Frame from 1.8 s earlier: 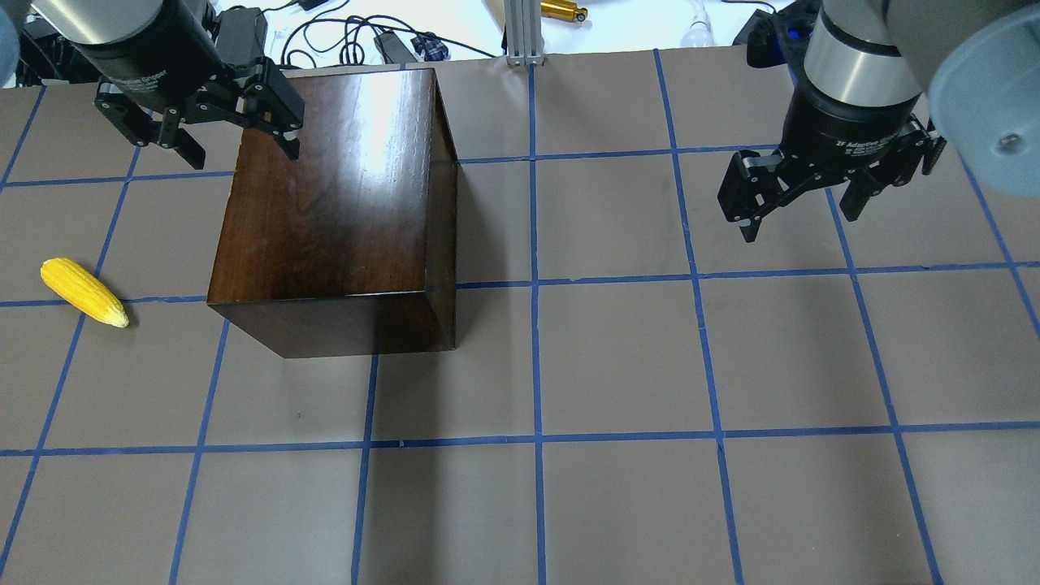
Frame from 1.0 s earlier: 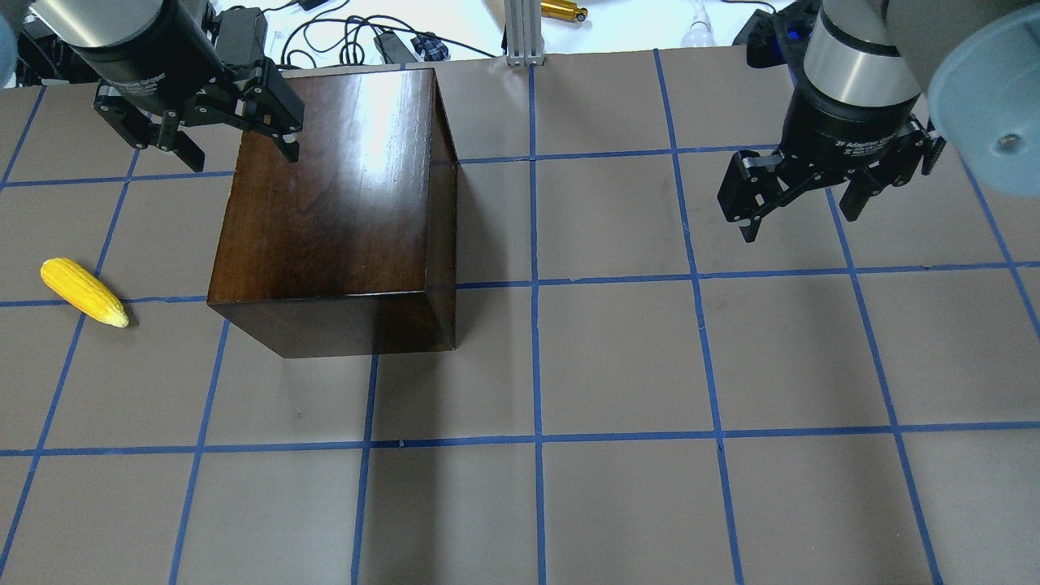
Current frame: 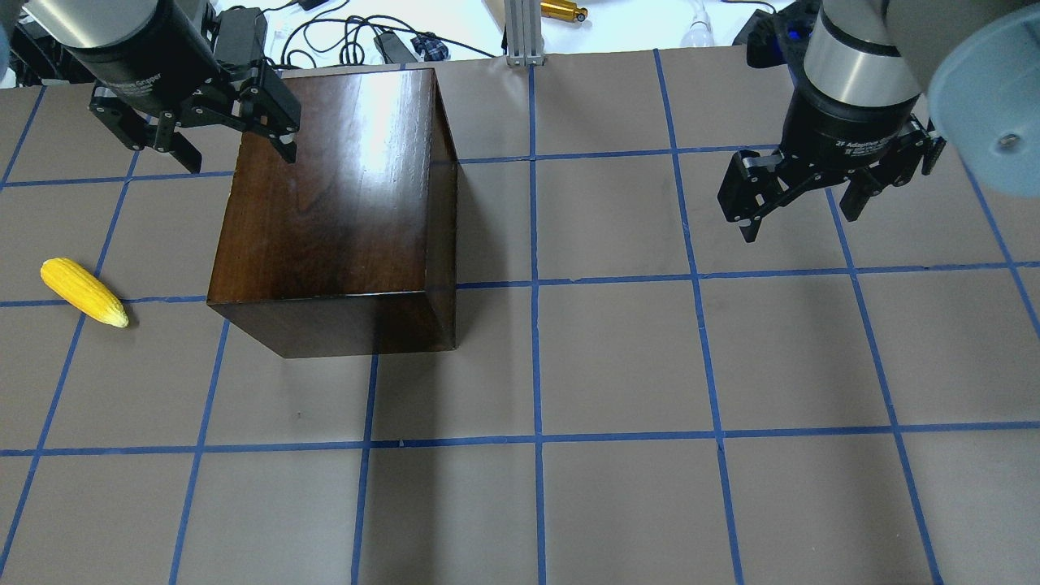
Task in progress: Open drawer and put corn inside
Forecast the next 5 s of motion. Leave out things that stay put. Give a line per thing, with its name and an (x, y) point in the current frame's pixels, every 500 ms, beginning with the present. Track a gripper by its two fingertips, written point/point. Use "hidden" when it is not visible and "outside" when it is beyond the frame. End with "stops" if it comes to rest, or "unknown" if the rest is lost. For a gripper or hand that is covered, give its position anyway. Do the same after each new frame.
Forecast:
robot's left gripper: (203, 165)/(289, 154) (154, 160)/(239, 151) (29, 172)/(112, 164) outside/(69, 177) (23, 200)/(92, 193) (69, 216)/(129, 209) (121, 213)/(171, 199) (166, 204)/(207, 188) (202, 200)/(240, 189) (209, 201)/(247, 190) (217, 209)/(254, 198)

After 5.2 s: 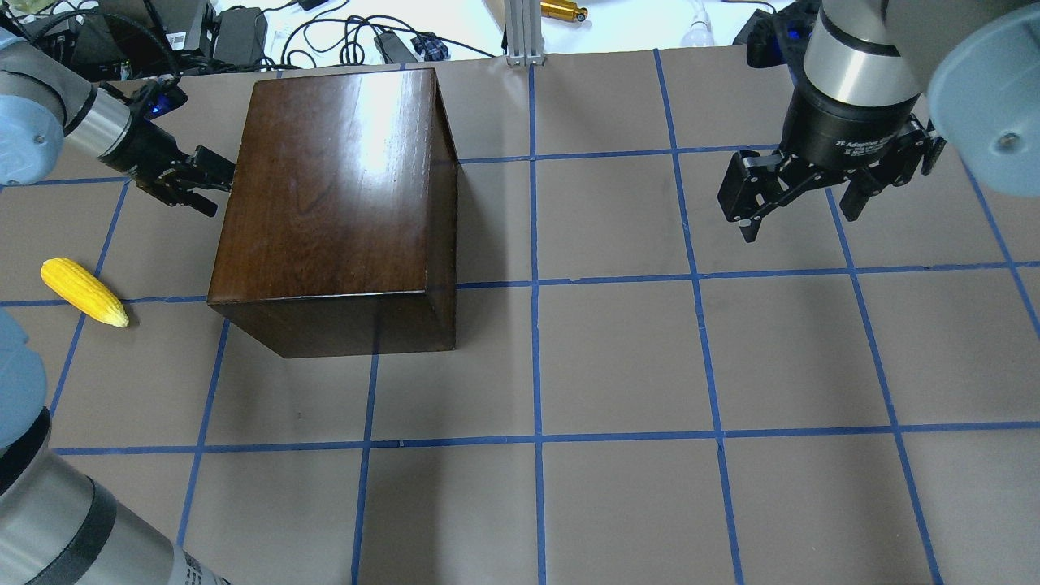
wooden drawer with dark front: hidden hidden hidden (287, 212) (270, 214) (254, 215) (242, 216) (235, 216) (225, 218) stops
robot's left gripper: (219, 211)/(255, 200) (222, 215)/(258, 204) (214, 218)/(250, 206) (199, 223)/(237, 211) (176, 227)/(213, 214) (158, 232)/(196, 217) (142, 235)/(180, 220) (133, 236)/(172, 221) (121, 240)/(160, 224) (111, 237)/(151, 221) (76, 214)/(120, 198)

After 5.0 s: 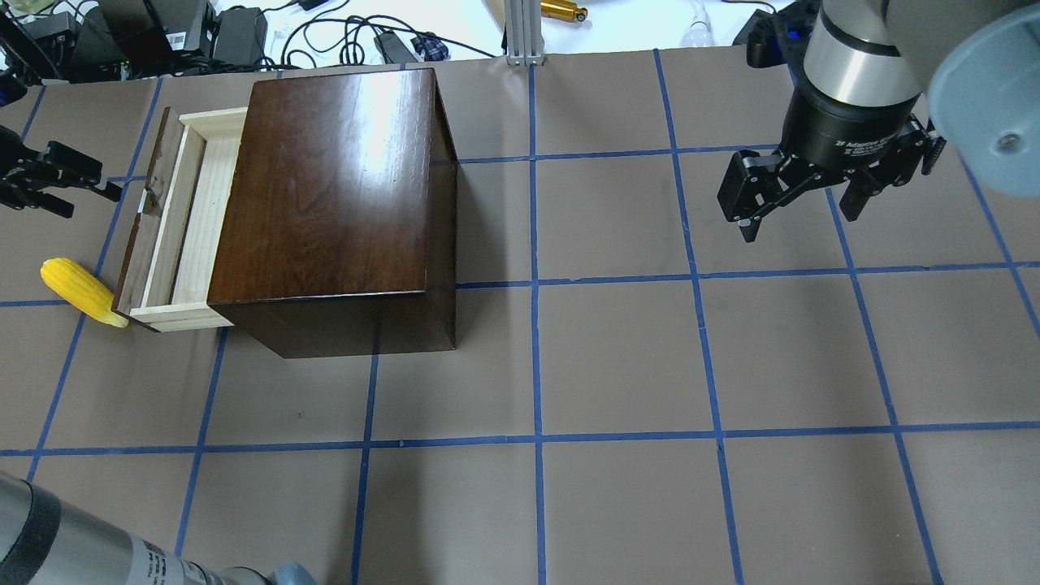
yellow corn cob: (85, 291) (85, 291) (85, 291) (85, 291) (86, 292) (89, 294) (83, 301) (77, 308) (70, 315) stops
robot's left gripper: (73, 213)/(118, 198) (10, 235)/(63, 222) (9, 257)/(66, 248) (31, 270)/(85, 262) (50, 282)/(101, 274) (62, 289)/(112, 281) (70, 294)/(118, 287) (72, 297)/(120, 289) (80, 295)/(114, 290) (95, 293)/(101, 292) (95, 292)/(99, 291)

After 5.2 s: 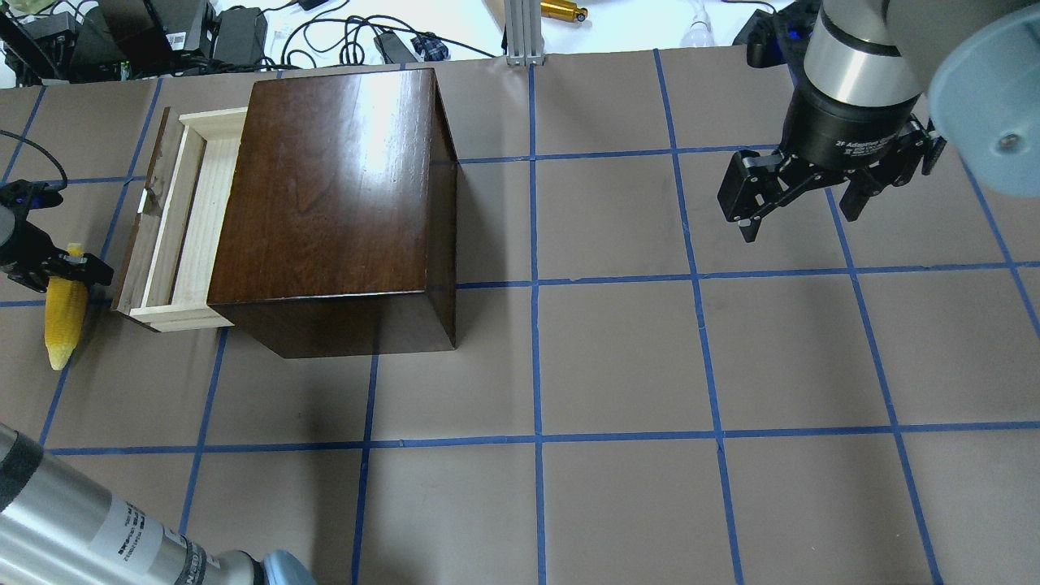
yellow corn cob: (67, 310) (40, 295) (26, 262) (59, 198) (138, 187) (169, 196) (185, 199) (208, 201) stops
robot's left gripper: (95, 291)/(97, 291) (76, 278)/(78, 278) (40, 253)/(43, 252) (90, 184)/(92, 183) (180, 169)/(182, 169) (202, 180)/(205, 179) (174, 176)/(217, 170) (151, 165)/(210, 157) (139, 157)/(209, 148) (130, 169)/(210, 164) (226, 180)/(310, 175)

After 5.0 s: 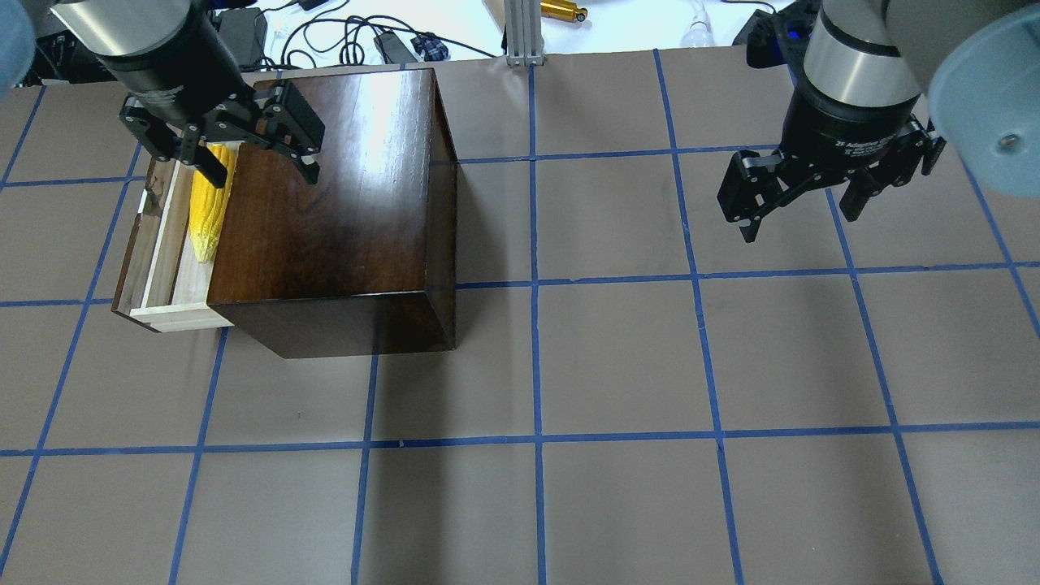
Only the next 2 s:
robot's left gripper: (228, 180)/(313, 175) (252, 179)/(338, 173) stops

